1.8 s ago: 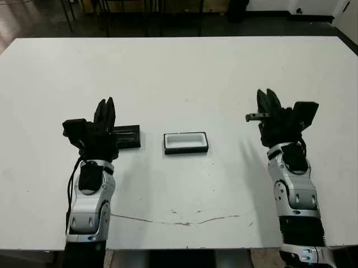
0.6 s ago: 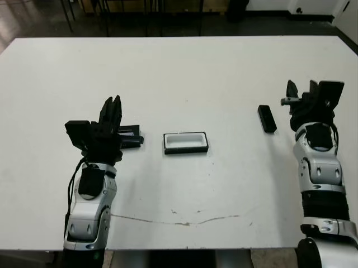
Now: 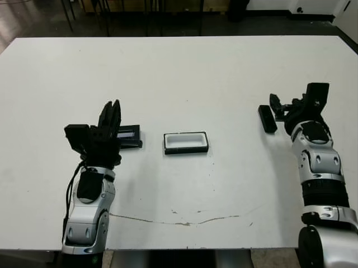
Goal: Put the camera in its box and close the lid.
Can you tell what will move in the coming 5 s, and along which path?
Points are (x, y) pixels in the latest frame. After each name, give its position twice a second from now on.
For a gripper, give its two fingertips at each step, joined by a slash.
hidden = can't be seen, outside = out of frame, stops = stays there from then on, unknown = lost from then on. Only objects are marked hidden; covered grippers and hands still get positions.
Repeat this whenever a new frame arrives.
small black camera: (267, 119) (267, 119) (267, 119) (267, 119) (267, 119) (267, 119) (249, 108) (231, 97) (210, 94) (190, 119) (194, 130)
left gripper: (111, 101)/(117, 99) (112, 102)/(119, 101) (114, 103)/(121, 102) (114, 106)/(121, 104) (115, 107)/(121, 106) (115, 108)/(121, 107) (114, 109)/(121, 107) (114, 109)/(121, 108) (113, 110)/(121, 109) stops
right gripper: (271, 94)/(307, 94) (265, 98)/(302, 98) (258, 103)/(298, 102) (252, 109)/(291, 108) (255, 118)/(285, 118) (261, 121)/(276, 120) (245, 113)/(258, 107) (228, 105)/(240, 95) (210, 105)/(217, 89) (194, 128)/(195, 109) (198, 138)/(197, 120)

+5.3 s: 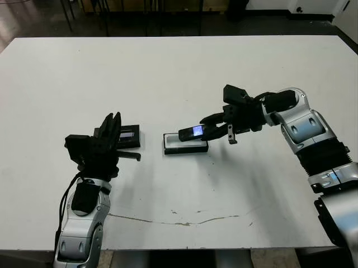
small black camera: (197, 132) (198, 137) (192, 140) (185, 140) stops
left gripper: (112, 113)/(119, 112) (112, 114)/(120, 113) (114, 115)/(121, 114) (114, 118)/(120, 117) (114, 119)/(121, 118) (113, 119)/(120, 118) (113, 117)/(121, 119) (113, 105)/(123, 119) (113, 94)/(124, 120) (113, 87)/(126, 124) (117, 99)/(125, 136)
right gripper: (201, 140)/(200, 122) (201, 144)/(199, 128) (195, 145)/(193, 129) (187, 146)/(185, 130) (189, 150)/(186, 131) (198, 155)/(188, 118) (203, 127)/(205, 81) (218, 120)/(221, 88) (233, 112)/(236, 94) (244, 107)/(249, 100) (244, 108)/(248, 102)

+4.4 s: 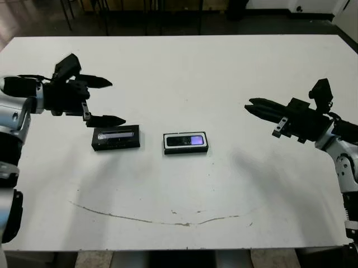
black box lid: (116, 138) (116, 138) (116, 138) (116, 138) (115, 138) (113, 134) (134, 116) (159, 124) (163, 125) (167, 127) (168, 128)
left gripper: (112, 84)/(126, 121) (116, 97)/(125, 134) (120, 109)/(124, 146) (119, 120)/(122, 153) (111, 129)/(117, 152) (107, 126)/(113, 149) (126, 111)/(139, 132) (149, 119)/(161, 140) (151, 124)/(159, 136) (153, 128)/(156, 133) (147, 103)/(161, 121)
right gripper: (244, 107)/(249, 100) (244, 108)/(248, 102) (244, 110)/(248, 103) (244, 111)/(248, 105) (245, 112)/(249, 106) (246, 112)/(250, 105) (243, 112)/(247, 106) (237, 117)/(241, 111) stops

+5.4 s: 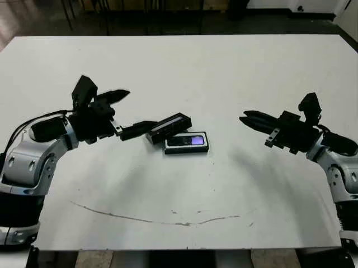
black box lid: (168, 128) (168, 128) (168, 128) (168, 128) (168, 128) (169, 128) (170, 129) (172, 131) (163, 120) (164, 122) (168, 128)
left gripper: (130, 92)/(158, 122) (138, 124)/(160, 146) (141, 123)/(164, 141) (145, 124)/(167, 140) (151, 126)/(171, 142) (157, 125)/(175, 141) (162, 128)/(176, 137) (164, 131)/(176, 137) (153, 120)/(164, 127) (153, 121)/(162, 131) (156, 126)/(162, 139)

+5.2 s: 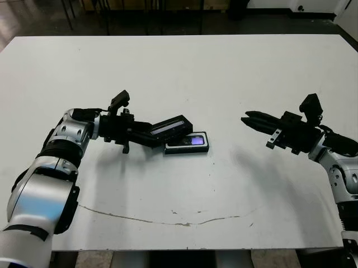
black box lid: (169, 131) (178, 135) (186, 136) (187, 139) (190, 140) (191, 142) (190, 143) (188, 143) stops
left gripper: (157, 128)/(163, 142) (166, 132)/(169, 148) (172, 136)/(173, 155) (173, 138)/(172, 158) (175, 138)/(175, 158) (177, 138)/(177, 159) (177, 137)/(177, 160) (163, 129)/(161, 162) (135, 108)/(143, 145) (148, 101)/(165, 119) (180, 126)/(188, 130)
right gripper: (241, 118)/(245, 112) (242, 119)/(246, 114) (245, 119)/(249, 113) (247, 118)/(251, 112) (247, 118)/(252, 112) (246, 119)/(251, 113) (245, 119)/(249, 114) (243, 120)/(247, 114) (241, 119)/(245, 114) (244, 112)/(248, 108) (249, 105)/(255, 101)

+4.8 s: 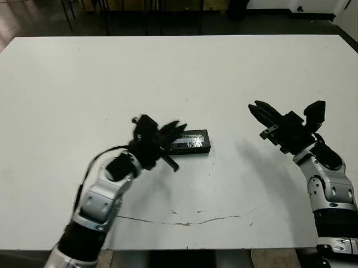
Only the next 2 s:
left gripper: (179, 121)/(187, 124) (182, 134)/(190, 138) (165, 125)/(173, 129) (142, 111)/(151, 114) (120, 97)/(129, 99)
right gripper: (249, 104)/(255, 100) (249, 106)/(256, 103) (248, 108)/(256, 105) (248, 109)/(256, 106) (247, 111)/(256, 108)

